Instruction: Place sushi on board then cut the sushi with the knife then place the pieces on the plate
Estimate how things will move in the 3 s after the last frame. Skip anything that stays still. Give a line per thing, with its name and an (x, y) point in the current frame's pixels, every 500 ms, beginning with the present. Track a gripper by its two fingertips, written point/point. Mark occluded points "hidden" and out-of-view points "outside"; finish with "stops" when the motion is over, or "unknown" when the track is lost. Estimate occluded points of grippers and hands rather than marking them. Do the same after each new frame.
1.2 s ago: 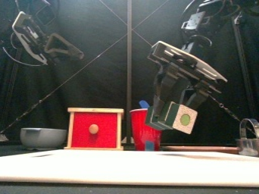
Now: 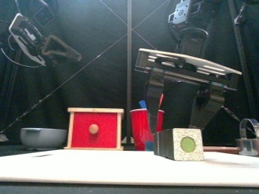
left gripper: (81, 58)/(79, 60) (80, 58)/(78, 60) (80, 58)/(78, 61) (81, 60)/(79, 62) (82, 61)/(80, 64) (82, 63)/(80, 65) (80, 64)/(78, 67)
right gripper: (153, 134)/(188, 140) (157, 96)/(183, 106) (168, 68)/(181, 77) (164, 78)/(174, 85) (159, 88)/(166, 93) (156, 96)/(162, 99) (155, 101)/(160, 102)

